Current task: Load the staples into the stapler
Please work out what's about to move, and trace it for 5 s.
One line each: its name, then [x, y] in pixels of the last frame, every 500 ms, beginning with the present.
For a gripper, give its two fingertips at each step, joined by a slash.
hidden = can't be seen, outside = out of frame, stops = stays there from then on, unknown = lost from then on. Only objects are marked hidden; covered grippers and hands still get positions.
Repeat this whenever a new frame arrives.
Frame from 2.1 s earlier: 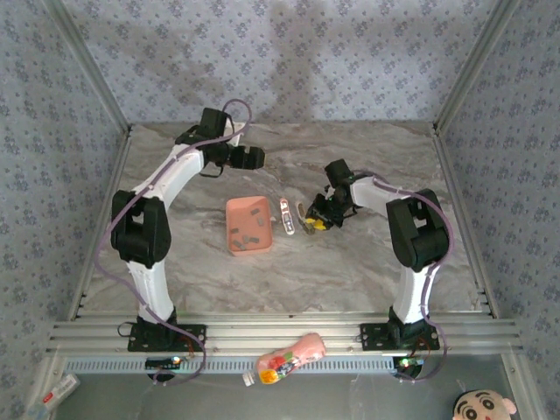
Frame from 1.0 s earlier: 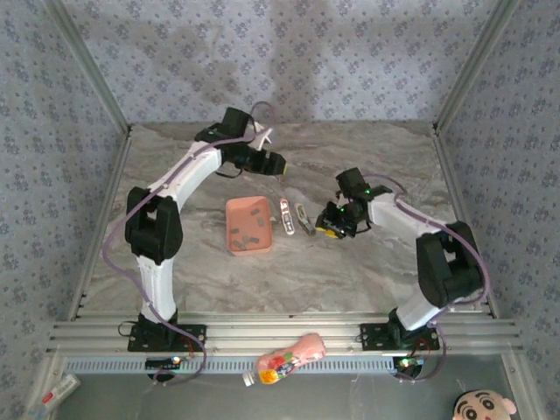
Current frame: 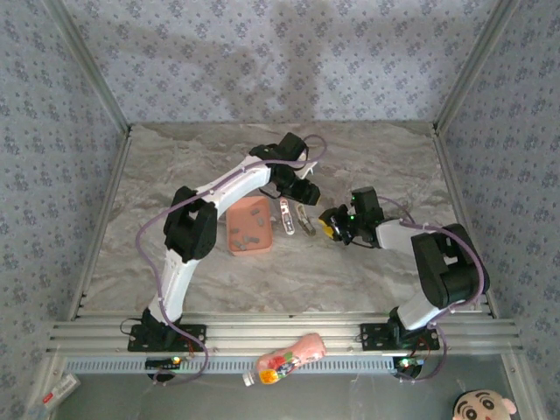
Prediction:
robot's left gripper: [301, 198]/[314, 202] [298, 203]/[311, 207] [302, 209]/[314, 212] [307, 218]/[318, 221] [292, 206]/[303, 207] [285, 197]/[297, 198] [281, 194]/[293, 195] [279, 195]/[291, 195] [278, 199]/[290, 199] [276, 197]/[288, 198] [254, 188]/[267, 187]
robot's right gripper: [319, 220]/[323, 228] [315, 225]/[318, 232] [315, 227]/[317, 232] [317, 225]/[321, 232] [315, 218]/[321, 228] [310, 229]/[316, 237] [313, 231]/[317, 237] [312, 232]/[315, 236] [312, 232]/[314, 235] [313, 219]/[320, 225] [301, 218]/[316, 219]

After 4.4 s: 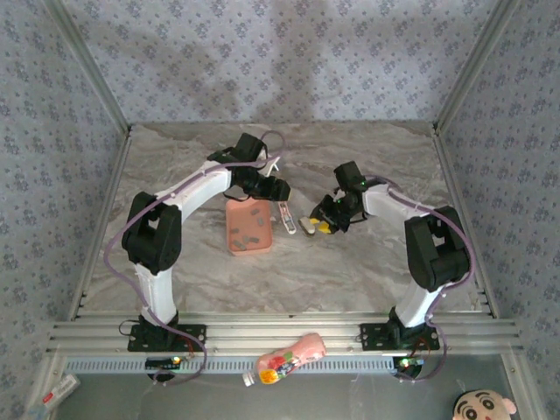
beige stapler: [307, 226] [307, 226] [307, 226] [307, 226] [307, 226] [307, 226] [310, 224] [326, 219] [342, 213] stops
robot's left gripper: [276, 197]/[288, 198] [260, 191]/[272, 189] [244, 187]/[257, 185] [244, 187]/[257, 185] [244, 186]/[257, 184] [244, 184]/[257, 181] [245, 181]/[258, 178] [259, 178]/[272, 176] [270, 182]/[283, 181] [278, 187]/[291, 188] [282, 198]/[295, 200]
robot's right gripper: [312, 222]/[319, 228] [303, 212]/[318, 214] [304, 230]/[315, 228] [305, 229]/[315, 226] [301, 219]/[316, 215] [301, 229]/[314, 225] [306, 229]/[312, 228] [335, 213]/[341, 213] [340, 216]/[347, 216] [337, 207]/[350, 208] [335, 195]/[348, 197]

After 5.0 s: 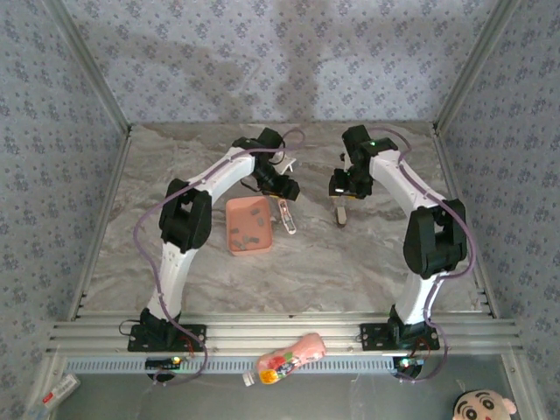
pink and white stapler: [287, 216] [288, 219] [288, 221] [289, 224] [289, 224] [289, 224] [289, 224] [289, 224] [289, 224] [289, 224] [302, 221]
robot's left gripper: [282, 197]/[295, 200] [287, 204]/[298, 206] [288, 215]/[298, 217] [271, 202]/[282, 202] [248, 200]/[260, 199] [248, 201]/[260, 201] [248, 202]/[260, 202] [248, 203]/[260, 203] [243, 199]/[256, 199] stops
robot's right gripper: [335, 195]/[348, 197] [335, 193]/[348, 195] [335, 195]/[348, 196] [311, 202]/[323, 205] [292, 220]/[304, 223] [289, 221]/[300, 224] [293, 226]/[297, 228] [293, 225]/[303, 227] [285, 210]/[299, 209] [285, 224]/[296, 222] [289, 223]/[294, 221]

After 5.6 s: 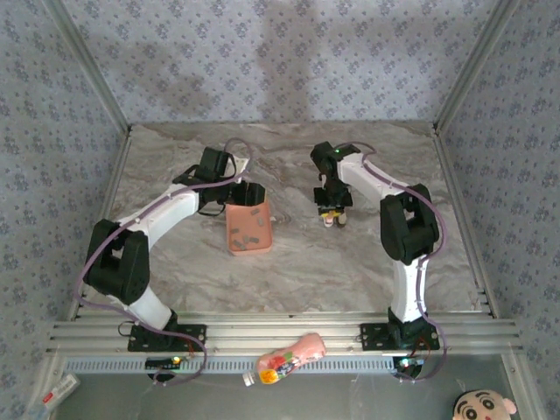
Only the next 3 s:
robot's left gripper: [251, 196]/[264, 196] [251, 195]/[264, 196] [236, 179]/[253, 181] [158, 197]/[189, 188] [149, 203]/[179, 197] [151, 206]/[180, 200] [155, 204]/[184, 199]
robot's right gripper: [326, 215]/[331, 215] [325, 222]/[332, 222] [332, 197]/[349, 198] [382, 210]/[412, 222] [389, 218]/[420, 224] [392, 206]/[422, 212] [374, 207]/[403, 209]

